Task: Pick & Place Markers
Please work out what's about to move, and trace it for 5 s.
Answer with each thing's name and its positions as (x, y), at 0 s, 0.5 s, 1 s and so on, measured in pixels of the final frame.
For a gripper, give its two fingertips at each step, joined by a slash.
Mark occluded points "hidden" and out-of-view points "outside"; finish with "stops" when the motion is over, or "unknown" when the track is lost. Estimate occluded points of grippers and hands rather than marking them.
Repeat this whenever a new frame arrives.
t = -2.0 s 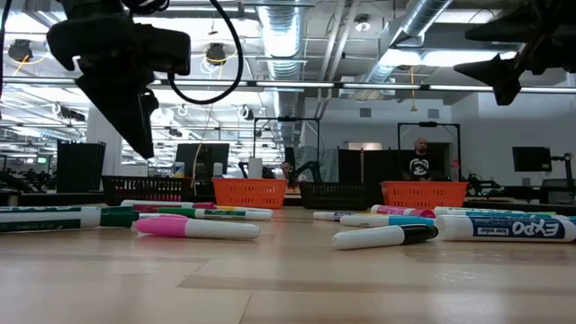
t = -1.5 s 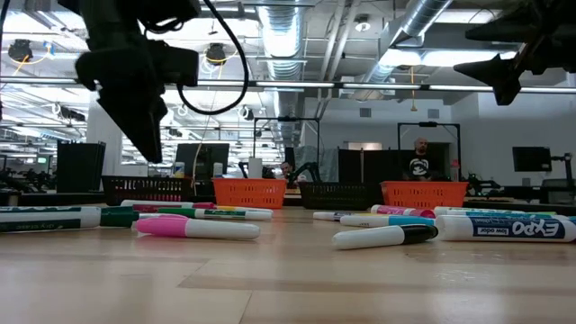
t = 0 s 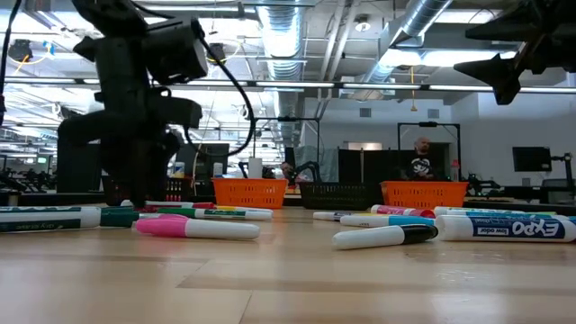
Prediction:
red-capped dry-erase marker: (168, 207) (168, 207) (168, 207) (167, 207) (167, 207) (159, 180) (213, 93) (239, 50) (248, 37) (257, 25) (264, 47)
robot's left gripper: (161, 202)/(142, 206) (166, 216)/(147, 220) (167, 216)/(155, 218) (165, 216)/(160, 218) (165, 215)/(160, 217) (158, 183)/(153, 184) (207, 101)/(206, 96) (255, 32)/(256, 26) (257, 20)/(258, 14) (258, 20)/(259, 14) (274, 49)/(275, 44)
robot's right gripper: (465, 39)/(454, 67) (465, 38)/(454, 67) (465, 38)/(454, 67) (465, 38)/(454, 66) (465, 38)/(454, 66) (465, 35)/(454, 64) (465, 28)/(453, 57) (469, 1)/(455, 35) outside/(457, 21) (431, 14)/(428, 43) (417, 29)/(417, 54)

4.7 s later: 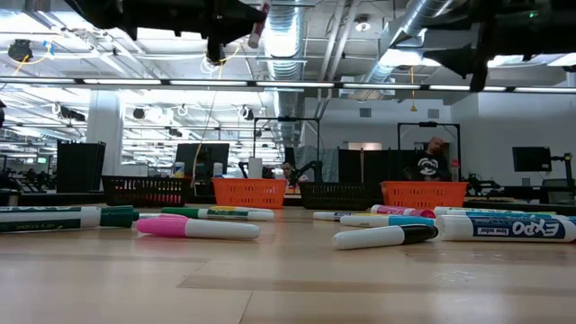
red-capped dry-erase marker: (260, 20) (267, 65) (269, 103) (263, 129) (258, 151) (255, 156) (251, 161) (252, 169) (254, 179) hidden hidden
robot's left gripper: (265, 24)/(265, 18) (272, 73)/(274, 69) (273, 114)/(275, 112) (264, 133)/(266, 132) (256, 163)/(258, 162) (252, 166)/(253, 165) (250, 166)/(251, 166) (250, 162)/(250, 162) (251, 182)/(251, 182) (247, 183)/(247, 183) (247, 178)/(248, 177)

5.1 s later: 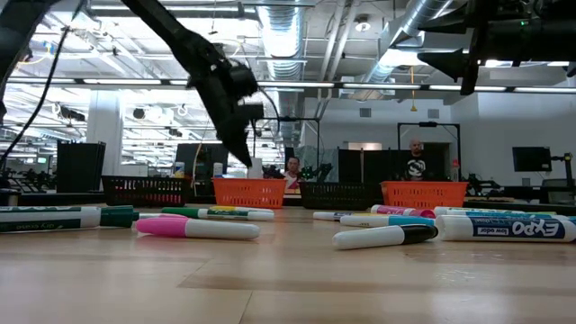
dark green dry-erase marker: (61, 220) (61, 220) (61, 220) (61, 220) (61, 220) (61, 220) (61, 220) (61, 220) (60, 219) (54, 181) (87, 87)
teal dry-erase marker: (61, 215) (61, 215) (61, 215) (61, 215) (61, 215) (61, 215) (61, 215) (61, 215) (60, 215) (53, 178) (81, 85)
robot's left gripper: (248, 166)/(249, 166) (259, 75)/(260, 69) (239, 40)/(240, 25) (201, 30)/(203, 5) (104, 81)/(115, 52) (87, 115)/(106, 88) (59, 182)/(79, 168) (14, 234)/(28, 229) (7, 249)/(11, 252) outside (33, 107)/(37, 99)

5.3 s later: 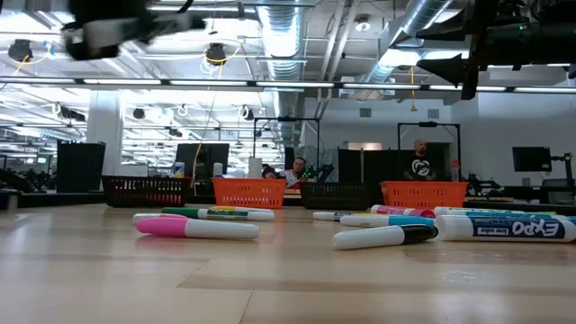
dark green dry-erase marker: (144, 29) hidden hidden hidden hidden (260, 120) (260, 155) (254, 176) hidden hidden hidden
teal dry-erase marker: (131, 27) hidden hidden hidden hidden (258, 119) (258, 154) (253, 175) hidden hidden hidden
robot's left gripper: (151, 40)/(153, 28) outside outside (280, 70)/(281, 63) (260, 122)/(261, 119) (251, 113)/(252, 114) (253, 165)/(253, 165) (247, 184)/(247, 184) (246, 188)/(245, 189) (247, 180)/(245, 182) (283, 85)/(283, 82)

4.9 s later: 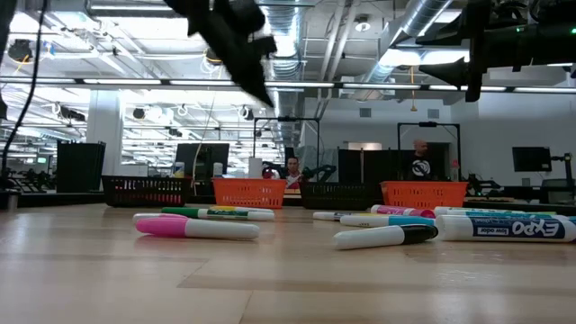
robot's left gripper: (274, 108)/(273, 106) (300, 36)/(299, 25) (296, 75)/(297, 68) (287, 107)/(290, 99) (310, 72)/(311, 64) (324, 37)/(325, 34) (327, 26)/(326, 21) (342, 77)/(340, 74) (356, 95)/(352, 92) (361, 93)/(358, 91) (371, 117)/(367, 115)
robot's right gripper: (414, 45)/(417, 68) (414, 42)/(415, 66) (414, 43)/(412, 68) (415, 48)/(413, 69) (414, 52)/(410, 73) (412, 54)/(410, 75) (409, 48)/(410, 73) (421, 36)/(419, 62) (433, 36)/(428, 64) stops

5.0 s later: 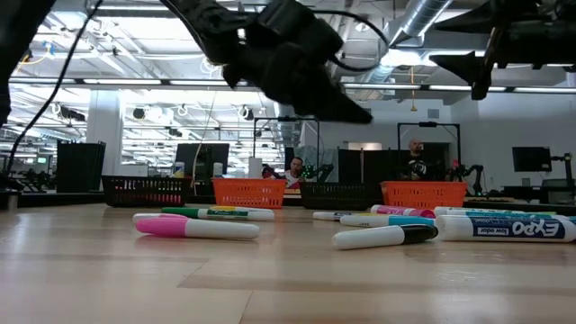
robot's left gripper: (371, 117)/(367, 115) (384, 133)/(377, 132) (392, 130)/(377, 136) (412, 148)/(401, 153) (404, 164)/(391, 170) (391, 123)/(383, 121) (336, 96)/(329, 91) (277, 55)/(275, 40) (249, 31)/(245, 13) (240, 10)/outside (240, 10)/outside
robot's right gripper: (432, 31)/(427, 59) (433, 29)/(427, 57) (435, 21)/(428, 50) (434, 22)/(430, 49) (440, 7)/(434, 36) (438, 11)/(432, 39) (438, 10)/(432, 39) outside/(432, 20) outside/(418, 7) (385, 7)/(384, 35) (366, 52)/(372, 76)

